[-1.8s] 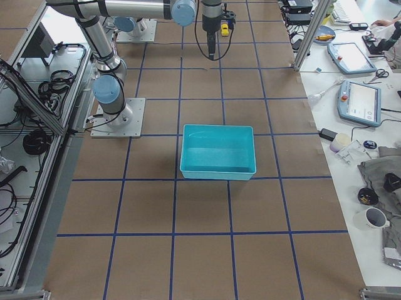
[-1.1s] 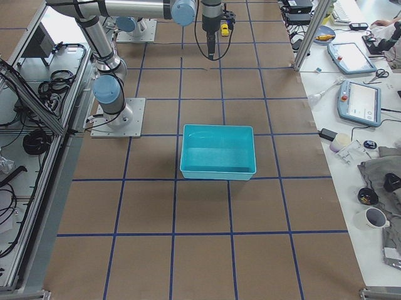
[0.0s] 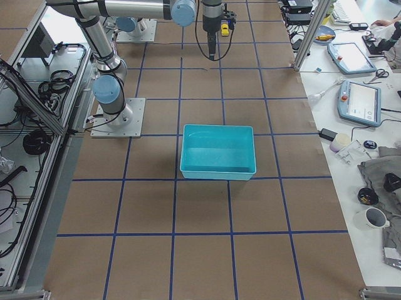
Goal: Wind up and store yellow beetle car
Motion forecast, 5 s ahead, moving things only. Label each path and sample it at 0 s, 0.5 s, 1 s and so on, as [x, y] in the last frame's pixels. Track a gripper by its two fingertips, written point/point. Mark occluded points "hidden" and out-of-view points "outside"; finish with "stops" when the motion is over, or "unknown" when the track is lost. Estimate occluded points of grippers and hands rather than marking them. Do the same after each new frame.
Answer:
robot's left gripper: outside outside outside outside outside outside/[215, 1] [232, 9]/[219, 9] [237, 17]/[224, 15] [233, 26]/[221, 24] [231, 28]/[219, 26] [229, 29]/[220, 27]

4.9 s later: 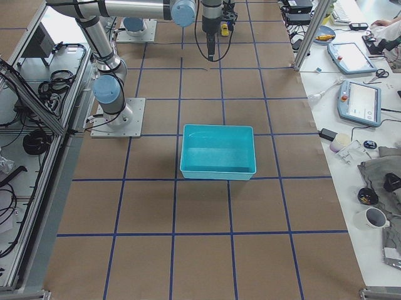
yellow toy beetle car: [224, 29] [224, 29] [224, 29] [224, 29] [224, 28] [224, 27] [224, 25] [224, 24] [223, 23] [224, 26] [227, 42]
robot's left gripper: [229, 29]/[220, 28] [228, 29]/[220, 28] [227, 29]/[222, 28] [227, 29]/[222, 28] [227, 28]/[222, 28] [226, 26]/[221, 25] [226, 24]/[221, 23] [225, 22]/[221, 22] [225, 21]/[220, 21] [228, 19]/[218, 18] [230, 18]/[218, 17]

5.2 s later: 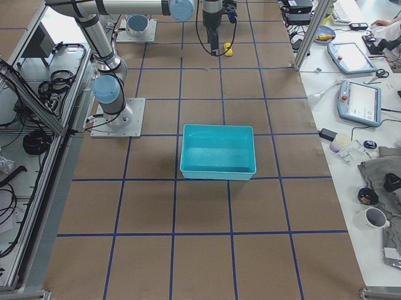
yellow toy beetle car: [228, 49] [232, 74] [235, 90] [236, 92] [236, 92] [236, 92] [236, 92] [236, 92] [236, 92] [239, 90] [241, 88]
robot's left gripper: [229, 19]/[218, 18] [229, 18]/[217, 18] [228, 12]/[215, 13] outside/[208, 3] outside outside outside outside stops
robot's right gripper: [210, 44]/[213, 56] [210, 45]/[213, 56] [210, 46]/[213, 57] [213, 51]/[216, 62] [221, 62]/[230, 72] [223, 75]/[237, 81] [224, 82]/[240, 83] [227, 87]/[242, 85] [225, 90]/[241, 89] [230, 92]/[238, 92] [236, 88]/[244, 88]

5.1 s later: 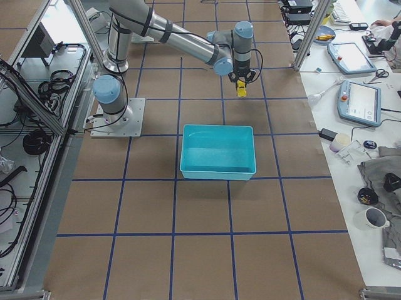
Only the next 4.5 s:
yellow toy beetle car: [241, 88] [236, 106] [230, 124] [224, 137] [219, 148] [219, 152] stops
robot's right gripper: [237, 88]/[245, 87] [236, 90]/[245, 91] [225, 122]/[235, 124] [217, 141]/[227, 143] [214, 147]/[223, 148] [213, 147]/[224, 149] [214, 140]/[233, 145] [211, 121]/[229, 131] [211, 84]/[217, 101] [216, 58]/[217, 73]

